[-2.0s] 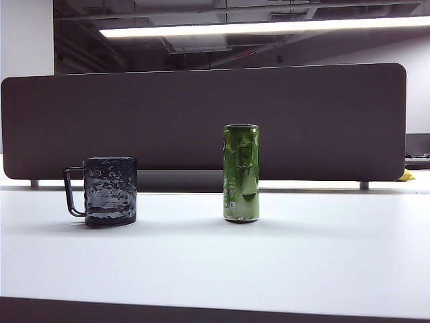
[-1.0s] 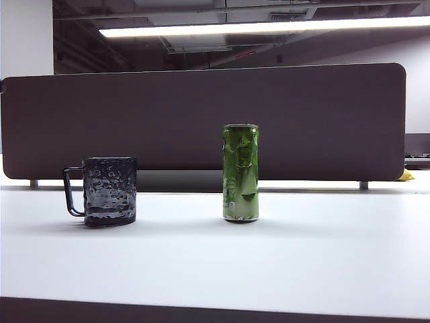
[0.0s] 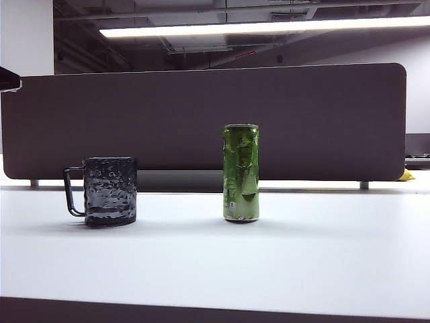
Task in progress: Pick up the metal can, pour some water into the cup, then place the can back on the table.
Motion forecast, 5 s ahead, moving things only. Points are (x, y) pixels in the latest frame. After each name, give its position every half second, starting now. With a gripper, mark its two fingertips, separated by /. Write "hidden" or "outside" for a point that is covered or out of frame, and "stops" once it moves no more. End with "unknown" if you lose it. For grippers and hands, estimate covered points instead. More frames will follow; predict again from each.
robot's right gripper: outside outside outside (271, 35)/(314, 53) (232, 102)/(282, 113) (213, 126)/(261, 133) (215, 144)/(264, 150) (219, 150)/(260, 155) (227, 152)/(257, 155) (222, 151)/(269, 156) (218, 143)/(262, 150)

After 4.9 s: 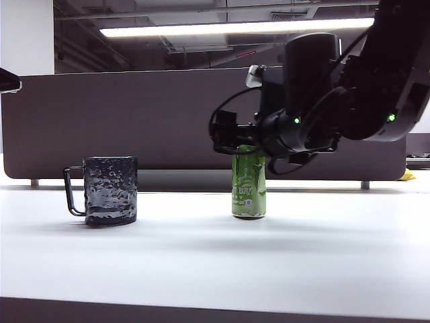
green metal can: (249, 172) (249, 172) (247, 172) (247, 172) (244, 172) (225, 160) (188, 139) (180, 132) (172, 126) (162, 120) (154, 127)
robot's left gripper: (26, 84)/(26, 84) (26, 84)/(26, 84) (26, 84)/(26, 84) (26, 84)/(26, 84) (26, 84)/(26, 84) (26, 84)/(26, 84) (26, 84)/(26, 84) (4, 91)/(4, 91) outside stops
robot's right gripper: (220, 144)/(264, 151) (222, 147)/(259, 152) (228, 151)/(254, 155) (229, 152)/(253, 155) (231, 152)/(251, 155) (216, 144)/(236, 147) (168, 116)/(188, 116) (158, 110)/(177, 108) (151, 108)/(169, 104) (138, 102)/(155, 97) (132, 108)/(148, 100)

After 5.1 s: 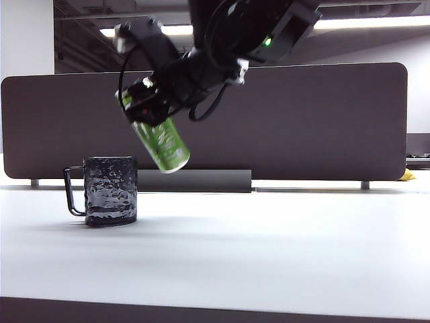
green metal can: (153, 128) (149, 134) (151, 137) (152, 137) (153, 136) (153, 134) (153, 133) (152, 128) (151, 127) (151, 128) (150, 131)
robot's right gripper: (130, 115)/(146, 107) (123, 129)/(138, 118) (126, 132)/(140, 119) (128, 136)/(140, 121) (131, 137)/(141, 121) (131, 137)/(140, 121) (131, 137)/(140, 120) (130, 134)/(137, 116) (130, 134)/(136, 115) (130, 134)/(136, 115) (130, 139)/(135, 120)

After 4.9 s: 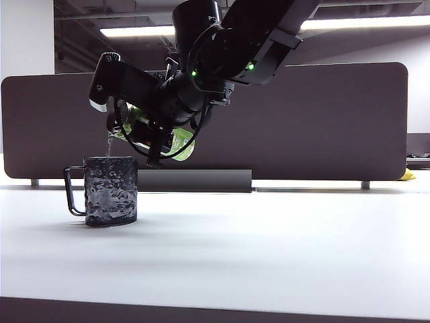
green metal can: (150, 131) (150, 131) (150, 131) (150, 131) (151, 130) (153, 128) (159, 129) (175, 123) (180, 122) (181, 135) (183, 149)
robot's right gripper: (130, 139)/(135, 120) (131, 140)/(135, 120) (131, 139)/(135, 119) (131, 139)/(135, 119) (131, 139)/(135, 119) (130, 133)/(137, 115) (135, 128)/(148, 114) (158, 108)/(175, 103) (163, 101)/(182, 103) (168, 113)/(177, 115) (172, 128)/(180, 132)

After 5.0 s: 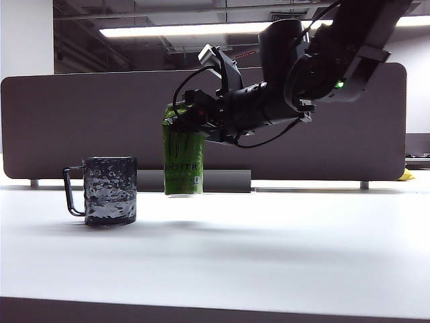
green metal can: (183, 149) (203, 157) (221, 170) (228, 176) stops
robot's right gripper: (172, 128)/(180, 132) (186, 136)/(195, 140) (212, 145)/(221, 148) (213, 149)/(225, 153) (203, 146)/(233, 156) (202, 93)/(236, 108) outside outside outside outside outside

